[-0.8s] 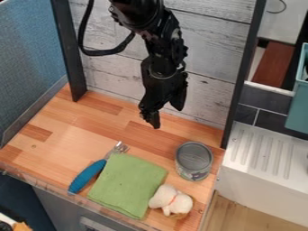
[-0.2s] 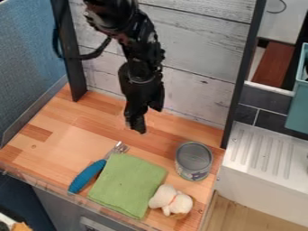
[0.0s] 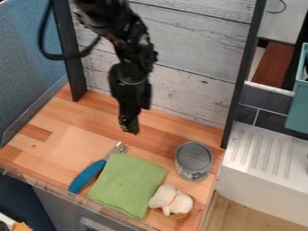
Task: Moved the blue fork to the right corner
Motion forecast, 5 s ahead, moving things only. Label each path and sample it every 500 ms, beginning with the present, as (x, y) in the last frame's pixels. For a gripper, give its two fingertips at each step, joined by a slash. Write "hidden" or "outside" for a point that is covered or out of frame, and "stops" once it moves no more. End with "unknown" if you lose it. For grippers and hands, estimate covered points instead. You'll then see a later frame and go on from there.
blue-handled fork: (96, 168) (96, 168) (95, 168) (93, 167) (91, 166) (88, 161) (83, 145) (85, 126) (107, 118) (136, 112) (149, 120)
black robot gripper: (133, 133)/(146, 109) (111, 141)/(112, 117) (97, 151)/(92, 129) (95, 164)/(90, 147) (94, 177)/(88, 166) (89, 178)/(83, 169) (82, 161)/(76, 153) (76, 141)/(75, 133) (85, 134)/(93, 125) (115, 126)/(123, 118) (130, 131)/(138, 124)

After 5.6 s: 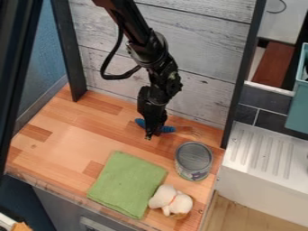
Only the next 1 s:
black robot gripper: (149, 138)/(156, 132) (149, 129)/(156, 117) (149, 121)/(157, 102)

